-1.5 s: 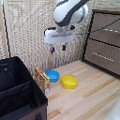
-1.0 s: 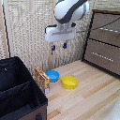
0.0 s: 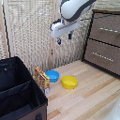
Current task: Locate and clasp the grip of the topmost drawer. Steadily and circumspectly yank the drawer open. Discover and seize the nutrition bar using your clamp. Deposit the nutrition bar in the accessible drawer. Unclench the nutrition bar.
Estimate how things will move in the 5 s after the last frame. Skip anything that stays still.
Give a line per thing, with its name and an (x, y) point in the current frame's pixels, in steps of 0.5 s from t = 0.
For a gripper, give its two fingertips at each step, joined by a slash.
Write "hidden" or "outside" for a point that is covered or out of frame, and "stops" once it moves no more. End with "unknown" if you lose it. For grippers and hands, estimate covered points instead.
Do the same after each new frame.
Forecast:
gripper: (70, 39)/(61, 43) (73, 38)/(64, 44) (75, 37)/(67, 44) (76, 36)/(69, 44) (78, 32)/(72, 42) (80, 29)/(76, 40) (89, 27)/(85, 38) (97, 25)/(94, 36) (108, 21)/(105, 33) (117, 22)/(113, 33) (116, 24)/(112, 35)

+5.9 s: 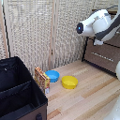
brown fabric drawer with silver handle: (107, 30) (104, 32) (101, 35) stops
gripper: (113, 29)/(112, 31) (104, 32)/(103, 34) (95, 37)/(95, 39) (92, 34)/(91, 42) (82, 30)/(82, 42) (76, 29)/(75, 41) (78, 28)/(75, 41) (81, 30)/(76, 42) (79, 35)/(73, 47) (75, 43)/(68, 52) (70, 49)/(61, 57)

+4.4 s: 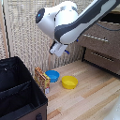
gripper: (76, 41)/(69, 51) (71, 48)/(63, 56) (66, 51)/(57, 58) (60, 51)/(49, 57) (53, 55)/(42, 59) (45, 60)/(34, 63) (43, 64)/(32, 68) (44, 64)/(33, 68) (46, 68)/(36, 72) (45, 74)/(36, 78) (43, 75)/(39, 77)

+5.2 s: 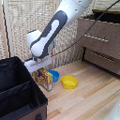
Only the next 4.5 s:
yellow nutrition bar box: (43, 78) (45, 65) (49, 49) (52, 33) (57, 15) (72, 4) (90, 1) (103, 0) (109, 1) (112, 1)
gripper: (42, 74)/(40, 75) (44, 61)/(41, 62) (47, 45)/(45, 46) (50, 29)/(47, 30) (55, 10)/(51, 11) outside outside outside outside outside

